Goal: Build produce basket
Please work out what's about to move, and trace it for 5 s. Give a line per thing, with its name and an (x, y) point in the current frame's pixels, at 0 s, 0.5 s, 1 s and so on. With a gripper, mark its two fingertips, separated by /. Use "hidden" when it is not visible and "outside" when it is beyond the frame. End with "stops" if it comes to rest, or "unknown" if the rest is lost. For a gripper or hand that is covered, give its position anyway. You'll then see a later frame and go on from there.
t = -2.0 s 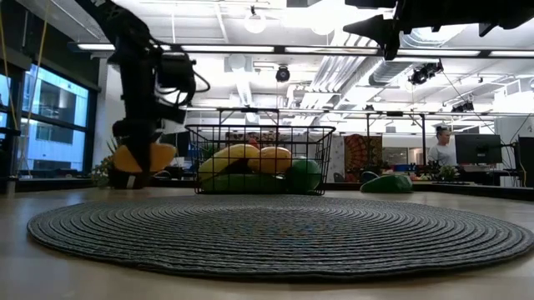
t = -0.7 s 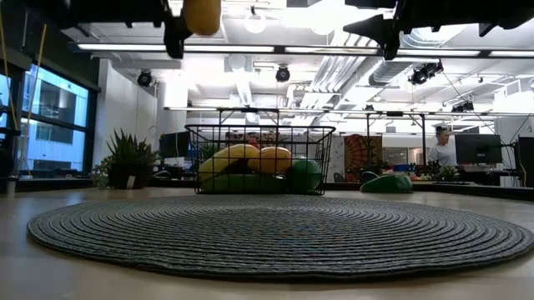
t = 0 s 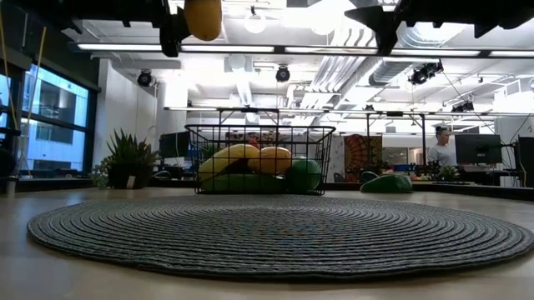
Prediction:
yellow-orange mango: (203, 16) (203, 18) (231, 28) (278, 93) (279, 135) (286, 143) (289, 147) stops
robot's left gripper: (220, 17)/outside (220, 18)/outside (242, 34)/(249, 15) (281, 95)/(294, 89) (284, 138)/(298, 133) (279, 136)/(298, 132) (267, 95)/(285, 87) (242, 23)/outside (217, 30)/outside (217, 35)/(216, 2) (216, 35)/(216, 3)
robot's right gripper: outside/(343, 15) outside/(344, 16) outside/(343, 19) outside/(342, 21) outside/(342, 21) outside/(342, 21) outside/(342, 20) outside/(342, 20) outside/(342, 20) outside/(342, 21) outside/(342, 26)

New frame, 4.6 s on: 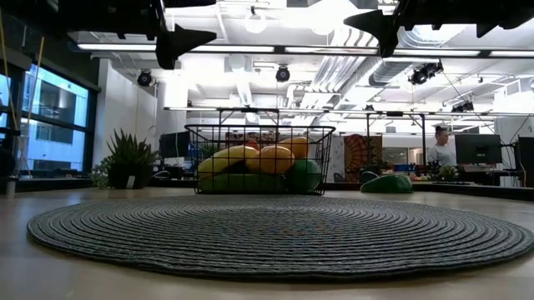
watermelon slice: (387, 184) (387, 184) (387, 184) (387, 184) (383, 184) (380, 184) (379, 184) (377, 182) (373, 176) (381, 182) (386, 185)
robot's right gripper: outside/(342, 21) outside/(342, 26) (363, 97)/(382, 107) (384, 155)/(406, 159) (384, 171)/(408, 175) (377, 183)/(400, 190) (376, 186)/(398, 192) (378, 183)/(395, 189) (371, 164)/(389, 170) (390, 135)/(404, 139) (393, 158)/(416, 161)

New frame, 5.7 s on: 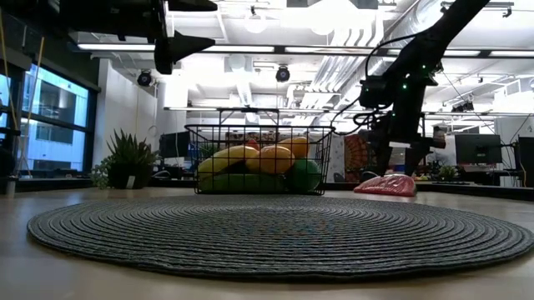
watermelon slice: (386, 185) (386, 185) (386, 185) (386, 185) (386, 185) (386, 185) (385, 185) (389, 180) (375, 115) (366, 22) (367, 13)
robot's left gripper: (215, 41)/(217, 9) (215, 41)/(217, 9) (215, 41)/(217, 9) (216, 41)/(217, 7) (216, 41)/(217, 8) (215, 41)/(217, 8) (215, 41)/(217, 8) (215, 42)/(217, 10) (215, 43)/(217, 11) (216, 41)/(217, 6) (221, 14)/outside
robot's right gripper: (383, 176)/(406, 178) (378, 174)/(399, 175) (370, 172)/(395, 176) (376, 174)/(405, 176) (378, 195)/(406, 193) (381, 198)/(408, 197) (386, 198)/(406, 197) (386, 190)/(405, 189) (365, 121)/(381, 130) (360, 18)/(360, 48) outside/(354, 24)

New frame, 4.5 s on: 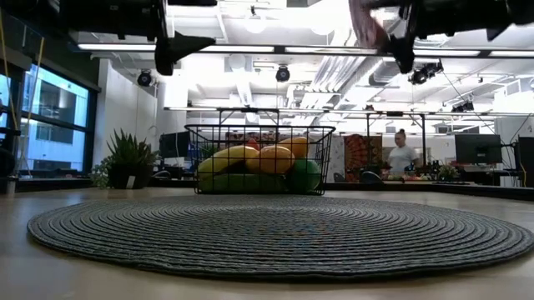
watermelon slice: (366, 22) (367, 13) (367, 13) (344, 23) (297, 74) (267, 115) (254, 130) (248, 132) (245, 134) (245, 140) (245, 142)
robot's left gripper: (216, 41)/(217, 6) (221, 14)/outside (222, 17)/outside (222, 18)/outside outside outside stops
robot's right gripper: (360, 18)/(360, 48) outside/(354, 24) outside/(354, 24) (342, 8)/(342, 34) (299, 79)/(305, 87) (265, 118)/(268, 120) (259, 142)/(262, 139) (246, 137)/(253, 138) (246, 137)/(252, 139) (253, 130)/(259, 133) (298, 82)/(301, 98)

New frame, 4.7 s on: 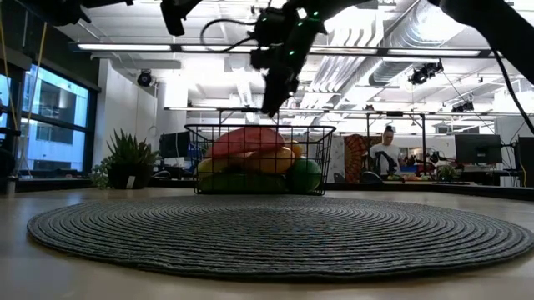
robot's left gripper: outside outside outside outside outside outside outside outside outside (179, 0)/(179, 0) (143, 18)/(143, 18)
robot's right gripper: (265, 115)/(270, 118) (318, 68)/(319, 90) outside/(345, 43) outside/(346, 1) outside/(343, 30) outside/(344, 33) outside/(344, 33) (350, 19)/(348, 29) (353, 17)/(353, 17) (361, 3)/(361, 3) (363, 11)/(363, 12)

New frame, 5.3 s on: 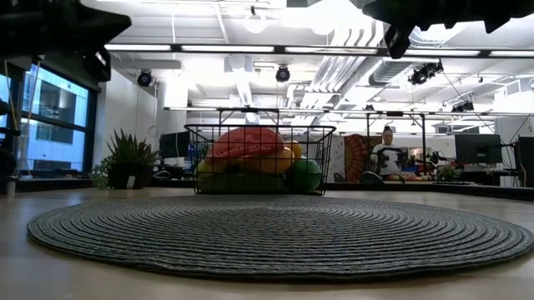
robot's left gripper: (131, 21)/(131, 21) (135, 58)/(135, 58) (138, 70)/(138, 70) stops
robot's right gripper: (363, 12)/(363, 12) (365, 19)/(365, 19) (371, 13)/(371, 13) (420, 6)/(420, 6) (423, 37)/(423, 37) (412, 73)/(412, 73) (419, 73)/(419, 73) (416, 78)/(416, 78) stops

